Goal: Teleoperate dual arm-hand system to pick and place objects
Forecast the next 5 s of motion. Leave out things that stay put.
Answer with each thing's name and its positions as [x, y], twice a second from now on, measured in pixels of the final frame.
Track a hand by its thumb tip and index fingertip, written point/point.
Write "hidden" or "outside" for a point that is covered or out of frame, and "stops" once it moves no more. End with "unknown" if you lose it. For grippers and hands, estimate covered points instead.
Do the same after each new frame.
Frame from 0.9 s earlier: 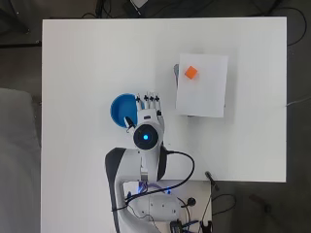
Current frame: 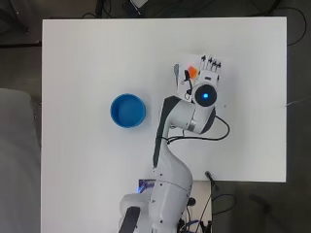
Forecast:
orange cube: [191, 73] [191, 73] [191, 73] hidden hidden hidden [165, 87] [144, 100] [128, 109] hidden [129, 114]
white paper sheet: [202, 85] [202, 85] [202, 88] [203, 95] [203, 97] stops
five-fingered robot hand: [186, 71]/[204, 54] [178, 78]/[193, 61] [174, 80]/[184, 66] [175, 75]/[179, 68] [172, 79]/[176, 72] [168, 85]/[174, 76] [161, 93]/[167, 81] [142, 105]/[144, 92] [125, 112]/[125, 96] [118, 100]/[123, 75] [124, 92]/[131, 65]

